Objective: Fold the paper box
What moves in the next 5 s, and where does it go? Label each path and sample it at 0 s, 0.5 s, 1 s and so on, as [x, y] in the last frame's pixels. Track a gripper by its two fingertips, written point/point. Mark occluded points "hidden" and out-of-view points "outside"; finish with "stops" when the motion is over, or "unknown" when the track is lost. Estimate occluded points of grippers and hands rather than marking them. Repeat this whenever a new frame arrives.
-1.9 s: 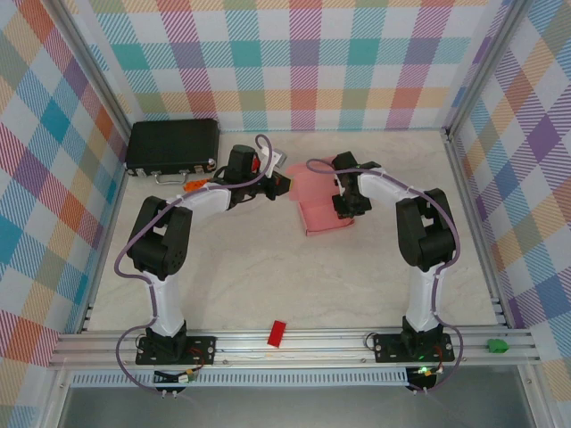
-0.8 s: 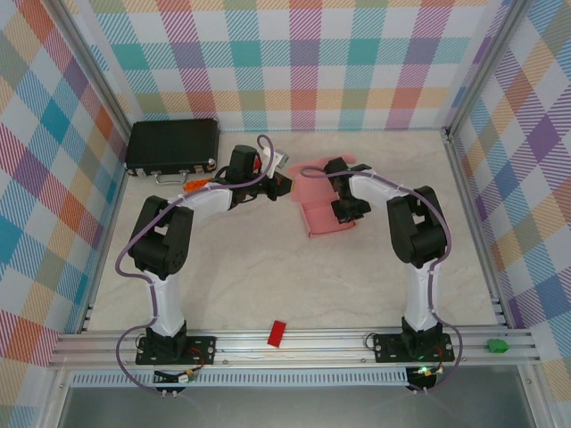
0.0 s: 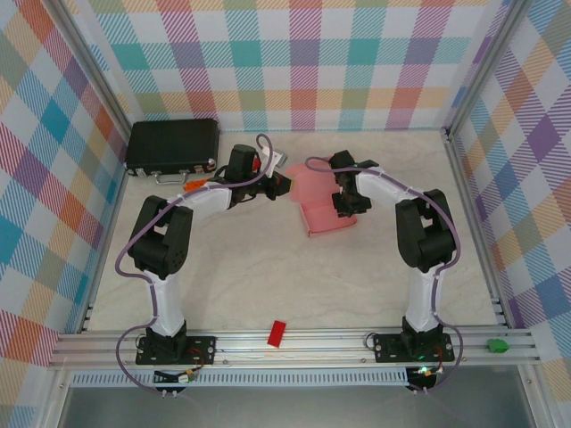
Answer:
robot's left gripper: [293, 183]/[293, 183] [294, 181]/[294, 181] [297, 177]/[297, 177] [297, 174]/[298, 174] [298, 172]/[298, 172] stops
robot's right gripper: [345, 213]/[355, 211] [349, 201]/[362, 200] [364, 183]/[377, 183] [357, 179]/[367, 174] [357, 182]/[367, 176] [356, 180]/[360, 177] [355, 181]/[358, 179] [355, 180]/[356, 179] [353, 178]/[354, 178] [351, 181]/[352, 180] [349, 181]/[350, 181]

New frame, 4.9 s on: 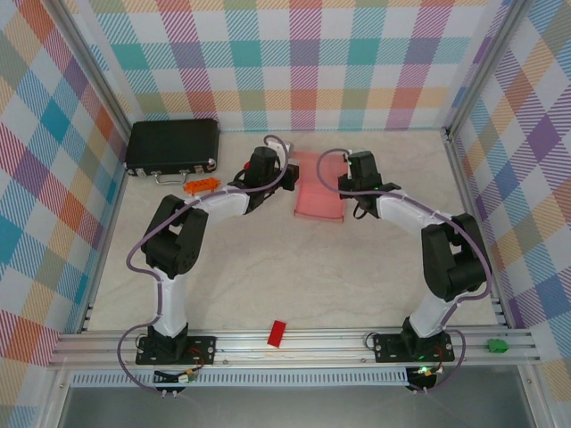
pink paper box: [320, 187] [320, 189] [319, 190] [320, 191] [321, 192] [322, 193] [322, 194] [321, 196] [321, 199] [322, 203] [322, 207]
robot's left gripper: [297, 169]/[297, 169] [296, 171]/[296, 171] [297, 173]/[297, 173] [296, 175]/[297, 175] [295, 179]/[299, 179] [299, 181]/[302, 181] [301, 182]/[301, 182] [300, 184]/[301, 184] [302, 186]/[302, 186] [302, 192]/[302, 192] [302, 199]/[302, 199]
robot's right gripper: [349, 180]/[351, 179] [346, 181]/[348, 181] [346, 183]/[347, 183] [346, 185]/[348, 185] [348, 186]/[350, 186] [348, 186]/[350, 186] [349, 189]/[351, 189] [348, 191]/[349, 192] [348, 194]/[349, 194] [348, 199]/[349, 199] [346, 204]/[347, 205]

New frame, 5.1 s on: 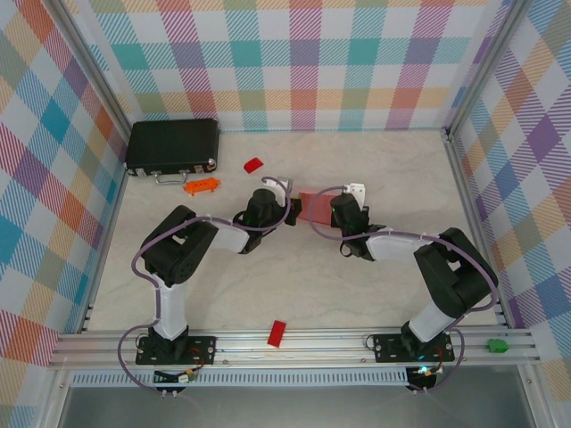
robot's left gripper: [301, 201]/[301, 201] [300, 208]/[301, 208] [301, 209]/[301, 209] [299, 210]/[301, 210] [297, 211]/[301, 212] [294, 212]/[300, 214] [290, 214]/[298, 217] [283, 216]/[294, 219] [271, 211]/[283, 215] [260, 178]/[276, 179] [288, 169]/[301, 171]
robot's right gripper: [346, 206]/[347, 206] [345, 216]/[348, 217] [344, 220]/[350, 220] [344, 221]/[353, 222] [344, 223]/[355, 224] [345, 222]/[356, 223] [345, 228]/[359, 228] [344, 229]/[359, 229] [350, 240]/[367, 239] [379, 231]/[398, 234] [354, 201]/[373, 202]

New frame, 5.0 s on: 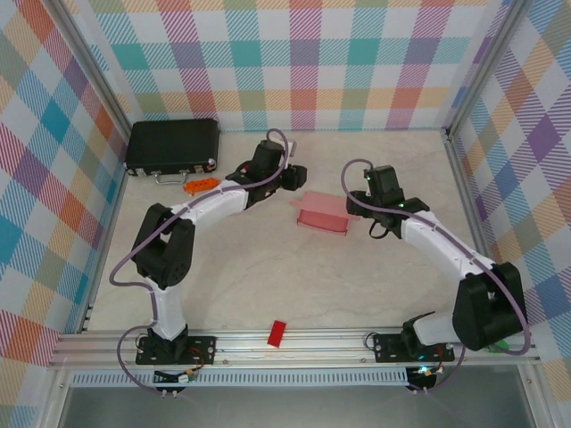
pink paper box: [324, 211] [324, 213] [318, 215] [313, 217] [310, 219] [307, 221] [306, 223] [305, 226] [304, 229] [296, 222] [290, 219]
robot's left gripper: [288, 170]/[301, 172] [295, 199]/[305, 200] [295, 209]/[302, 209] [280, 227]/[287, 224] [266, 224]/[281, 220] [268, 203]/[280, 201] [282, 206]/[288, 205] [281, 221]/[287, 219] [280, 222]/[285, 221] [276, 222]/[279, 221] [270, 228]/[274, 226]
robot's right gripper: [353, 201]/[372, 202] [346, 215]/[361, 216] [340, 217]/[350, 218] [319, 207]/[328, 205] [329, 190]/[343, 190] [333, 225]/[346, 231] [323, 223]/[334, 230] [314, 222]/[324, 228] [310, 222]/[320, 229] [304, 209]/[313, 214] [290, 201]/[299, 205]

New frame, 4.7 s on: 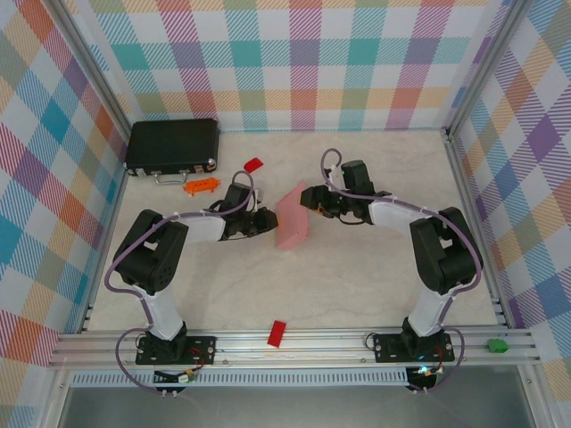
robot's left gripper: [274, 225]/[277, 223] [270, 227]/[274, 225] [270, 225]/[275, 222] [275, 214]/[279, 212] [281, 205]/[285, 203] [266, 187]/[275, 183] [264, 193]/[284, 190] [276, 204]/[299, 205] [280, 206]/[302, 211] [286, 209]/[299, 216] [302, 215]/[309, 225]
robot's right gripper: [298, 202]/[307, 207] [290, 197]/[300, 202] [292, 195]/[303, 199] [287, 207]/[297, 212] [292, 209]/[302, 214] [300, 206]/[312, 212] [321, 206]/[332, 212] [335, 214]/[346, 221] [337, 216]/[348, 223] [337, 216]/[348, 224] [352, 216]/[364, 224]

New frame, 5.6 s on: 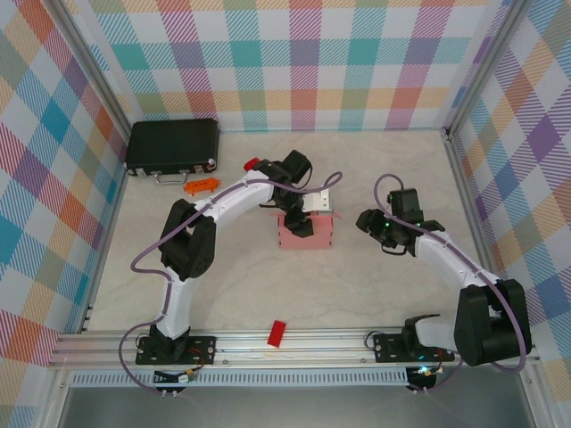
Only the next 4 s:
robot's left gripper: [312, 218]/[312, 233] [311, 215]/[311, 234] [309, 204]/[310, 227] [266, 178]/[286, 187] [261, 206]/[279, 202] [271, 211]/[286, 207] [269, 215]/[284, 211] [274, 217]/[287, 215] [275, 219]/[286, 217]
robot's right gripper: [361, 223]/[373, 231] [361, 224]/[373, 232] [358, 212]/[371, 219] [345, 197]/[357, 201] [332, 206]/[345, 208] [330, 208]/[343, 210] [329, 213]/[341, 215] [326, 219]/[339, 221] [325, 220]/[337, 222]

